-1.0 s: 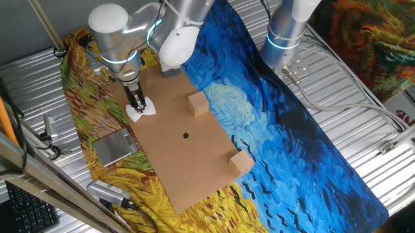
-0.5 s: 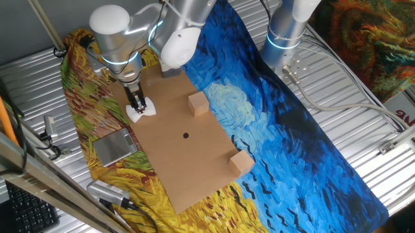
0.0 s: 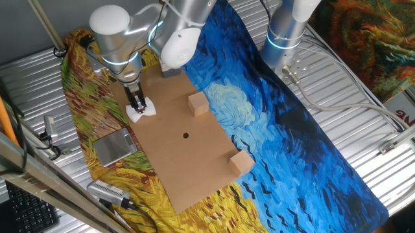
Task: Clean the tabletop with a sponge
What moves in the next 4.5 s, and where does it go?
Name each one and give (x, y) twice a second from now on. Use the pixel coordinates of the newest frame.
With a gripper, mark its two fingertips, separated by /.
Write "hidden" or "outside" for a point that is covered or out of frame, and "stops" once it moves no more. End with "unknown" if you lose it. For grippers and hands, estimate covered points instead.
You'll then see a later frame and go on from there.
gripper: (141, 113)/(139, 110) (141, 113)/(139, 110) (141, 113)/(139, 110) (141, 115)/(138, 108) (143, 118)/(136, 104) (144, 118)/(135, 103) (142, 111)/(133, 95) (141, 105)/(132, 89) stops

